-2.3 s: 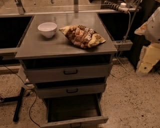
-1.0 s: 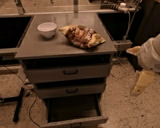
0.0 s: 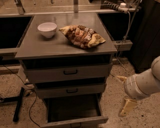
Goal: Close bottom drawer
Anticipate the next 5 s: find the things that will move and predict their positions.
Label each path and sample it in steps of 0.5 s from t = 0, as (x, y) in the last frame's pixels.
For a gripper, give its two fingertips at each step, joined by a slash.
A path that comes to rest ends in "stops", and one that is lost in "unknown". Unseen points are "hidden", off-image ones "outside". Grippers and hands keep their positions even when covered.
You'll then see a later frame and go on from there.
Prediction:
robot gripper with yellow fingers: (116, 77)/(121, 116) (115, 79)/(119, 117) (113, 85)/(115, 118) (109, 94)/(108, 116) (104, 105)/(105, 110) (104, 105)/(105, 109) (104, 106)/(104, 110) (104, 108)/(104, 111) (103, 108)/(103, 111) (102, 109)/(102, 112) (101, 111)/(101, 114)

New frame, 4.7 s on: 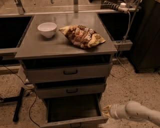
gray drawer with black handle: (74, 112) (74, 112) (74, 112) (74, 112) (74, 112) (74, 112) (74, 112) (74, 112) (74, 112) (74, 111) (73, 105)
robot gripper with yellow fingers: (102, 109)/(102, 112) (101, 111)/(101, 114) (99, 113)/(99, 116) (98, 116)/(98, 118) (96, 118)/(96, 120) (94, 121)/(94, 123) (93, 123)/(93, 125) (93, 123)/(93, 125) (93, 123)/(93, 125) (92, 119)/(94, 127) (90, 109)/(92, 127)

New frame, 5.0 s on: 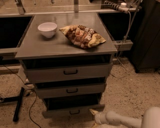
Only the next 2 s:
gray drawer with black handle: (73, 105) (73, 102) (73, 101) stops
robot gripper with yellow fingers: (90, 109)/(92, 127) (88, 108)/(89, 115) (88, 105)/(89, 113) (87, 103)/(90, 116) (86, 100)/(90, 119)

